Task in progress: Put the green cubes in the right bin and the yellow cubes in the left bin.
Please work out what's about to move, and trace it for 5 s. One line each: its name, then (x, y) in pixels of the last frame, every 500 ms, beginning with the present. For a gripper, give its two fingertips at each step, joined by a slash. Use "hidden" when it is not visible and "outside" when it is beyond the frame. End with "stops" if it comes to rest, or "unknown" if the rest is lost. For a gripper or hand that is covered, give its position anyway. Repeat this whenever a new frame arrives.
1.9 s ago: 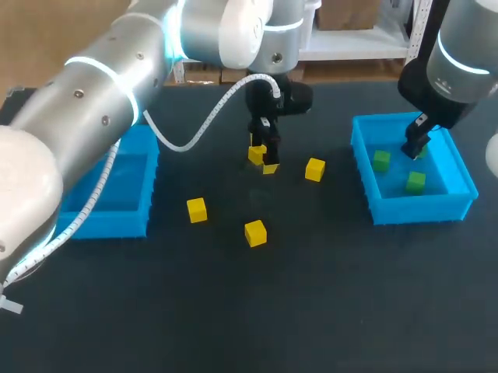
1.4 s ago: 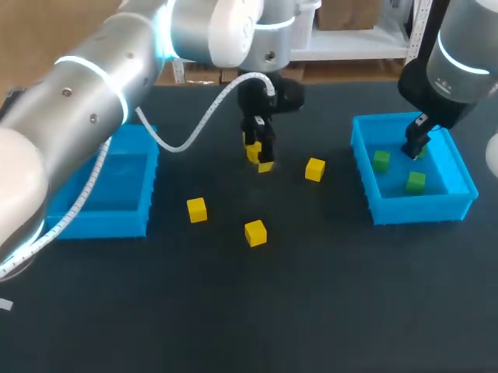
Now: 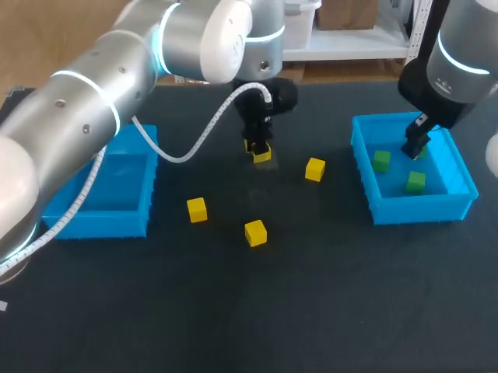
yellow cube: (261, 152) (249, 143) (221, 138) (160, 159) (111, 182) (112, 201) (116, 198) stops
robot's left gripper: (252, 152)/(257, 160) (240, 143)/(246, 151) (210, 138)/(218, 147) (152, 162)/(163, 171) (93, 184)/(106, 191) (104, 172)/(135, 191) (130, 134)/(157, 161) (172, 113)/(191, 141) (215, 112)/(228, 141) (239, 117)/(248, 148) (262, 124)/(270, 155)

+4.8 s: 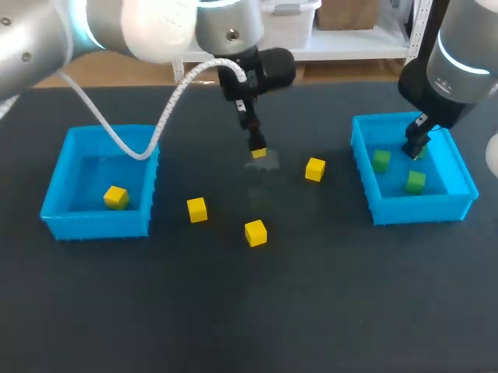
yellow cube: (315, 169) (315, 169) (315, 169) (315, 169) (314, 170) (314, 171) (307, 159) (267, 144) (217, 142) (167, 153) (148, 169)
robot's left gripper: (250, 122)/(258, 154) (282, 121)/(291, 152) (295, 138)/(303, 167) (302, 148)/(312, 177) (312, 156)/(322, 184) (312, 167)/(316, 177) (304, 155)/(309, 164) (269, 132)/(274, 142) (214, 136)/(222, 145) (151, 147)/(161, 156) (105, 171)/(117, 178)

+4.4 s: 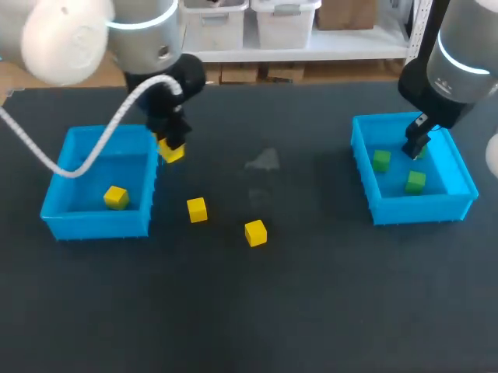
yellow cube: (116, 198) (119, 203) (121, 209) (124, 213) stops
yellow cube: (171, 150) (152, 166) (133, 182) (117, 195) stops
robot's left gripper: (164, 142)/(174, 152) (111, 166)/(123, 174) (103, 170)/(127, 186) (126, 143)/(153, 170) (178, 130)/(194, 160) (221, 136)/(230, 167) (240, 151)/(245, 182) (247, 173)/(249, 204) (253, 188)/(256, 219) (254, 207)/(256, 239) (256, 213)/(260, 247)

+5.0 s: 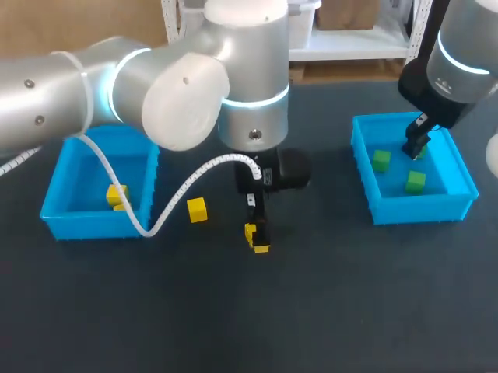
yellow cube: (256, 235) (254, 228) (251, 220) (236, 210) (203, 196) (169, 181) (135, 173) (117, 186) (117, 194) stops
robot's left gripper: (256, 213)/(260, 247) (249, 221)/(254, 257) (247, 225)/(251, 241) (236, 199)/(240, 211) (206, 162)/(212, 174) (161, 159)/(171, 168) (122, 173)/(133, 180) (100, 183)/(113, 189) (90, 172)/(123, 189) (111, 136)/(142, 164) (146, 120)/(169, 151)

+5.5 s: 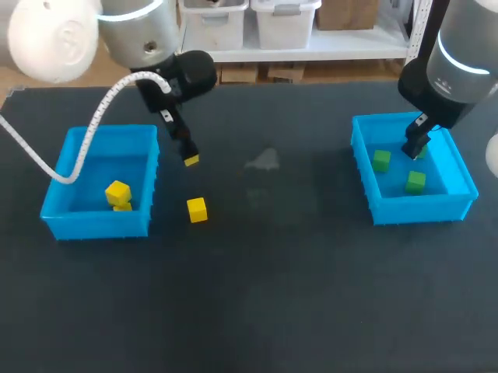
yellow cube: (197, 210) (197, 210) (197, 210) (197, 210) (197, 210) (197, 210) (197, 210) (193, 190) (179, 160) (146, 144) (110, 163)
robot's left gripper: (173, 129)/(190, 161) (189, 159)/(207, 190) (188, 181)/(207, 210) (189, 189)/(208, 217) (192, 193)/(211, 220) (188, 196)/(207, 223) (190, 204)/(202, 222) (188, 195)/(195, 204) (179, 150)/(187, 161) (139, 137)/(150, 146) (96, 162)/(110, 168)

